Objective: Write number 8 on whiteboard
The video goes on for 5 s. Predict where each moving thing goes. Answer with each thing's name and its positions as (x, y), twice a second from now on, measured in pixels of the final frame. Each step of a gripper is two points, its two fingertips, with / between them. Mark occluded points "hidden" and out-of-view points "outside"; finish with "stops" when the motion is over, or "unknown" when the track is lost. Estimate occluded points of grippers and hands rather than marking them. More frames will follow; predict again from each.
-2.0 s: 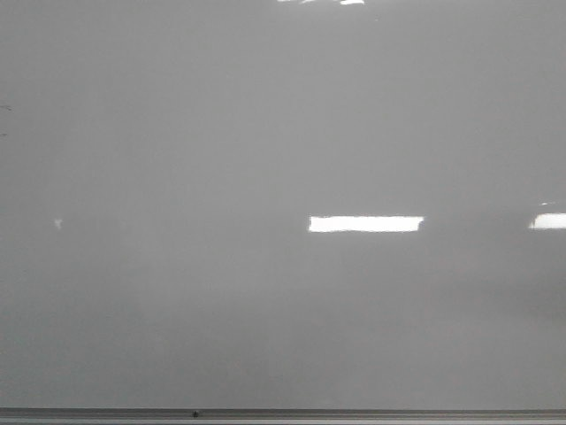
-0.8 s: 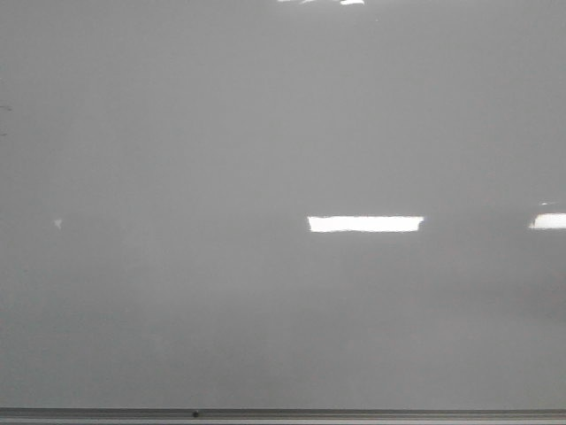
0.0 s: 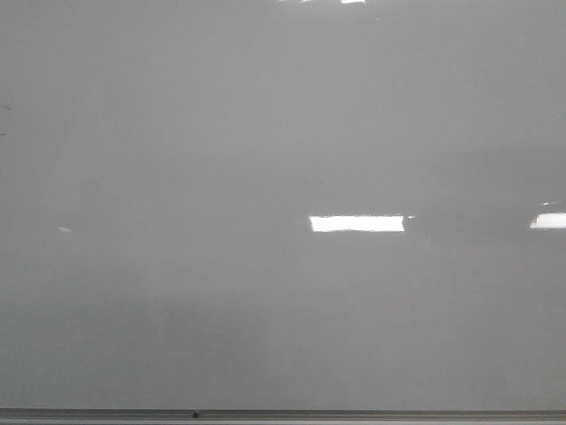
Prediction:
black marker with taped red piece: hidden hidden hidden hidden hidden hidden hidden (4, 53) (126, 129) (139, 95) (139, 96)
robot's left gripper: outside outside outside outside outside outside outside outside/(8, 186) (98, 248)/(89, 262) (131, 215)/(122, 228) (137, 214)/(128, 228)
robot's right gripper: outside outside outside outside outside outside outside outside outside (215, 3)/(277, 18) (101, 64)/(164, 73)

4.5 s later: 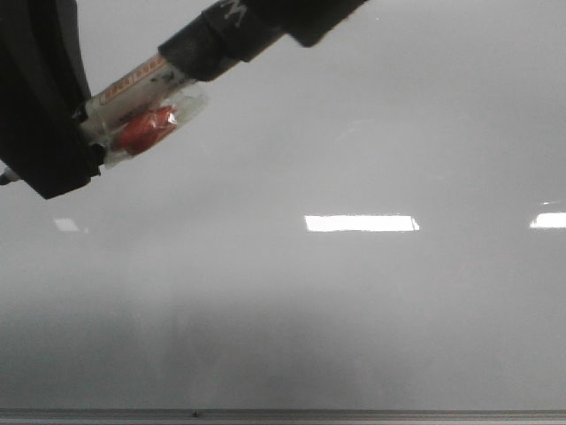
black marker with taped red piece: (140, 94) (139, 96) (138, 99) (200, 92) (294, 39) (312, 50) (293, 93) (318, 161) (265, 156) (329, 85) (258, 61)
robot's left gripper: (131, 215)/(122, 228) (137, 214)/(128, 228) (142, 211)/(133, 225) (107, 196)/(102, 232) outside outside outside stops
robot's right gripper: (203, 4)/(267, 20) (101, 68)/(163, 75) (122, 84)/(147, 87) (254, 96)/(270, 97) (336, 42)/(353, 43) (307, 43)/(324, 44) (280, 106)/(296, 106) (334, 161)/(351, 159) (257, 160)/(274, 158) (346, 80)/(362, 81) (255, 56)/(272, 58)

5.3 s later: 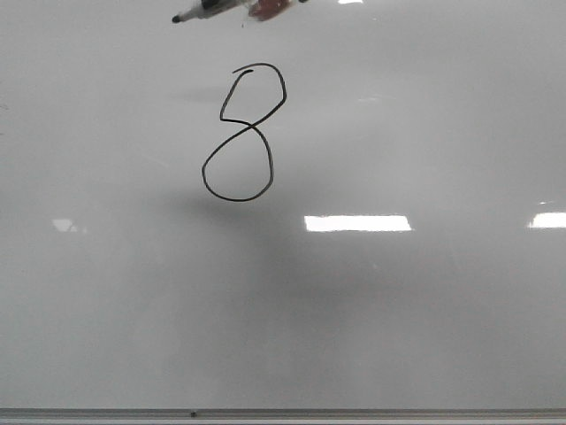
black marker with taped red piece: (248, 3) (137, 11) (89, 10) (86, 8) (26, 26) hidden hidden hidden hidden hidden hidden
robot's left gripper: outside (100, 79)/(93, 134) (118, 85)/(112, 124) (114, 101)/(112, 116) (37, 122)/(43, 130) outside outside outside/(6, 209) outside/(8, 213) outside/(18, 216) outside

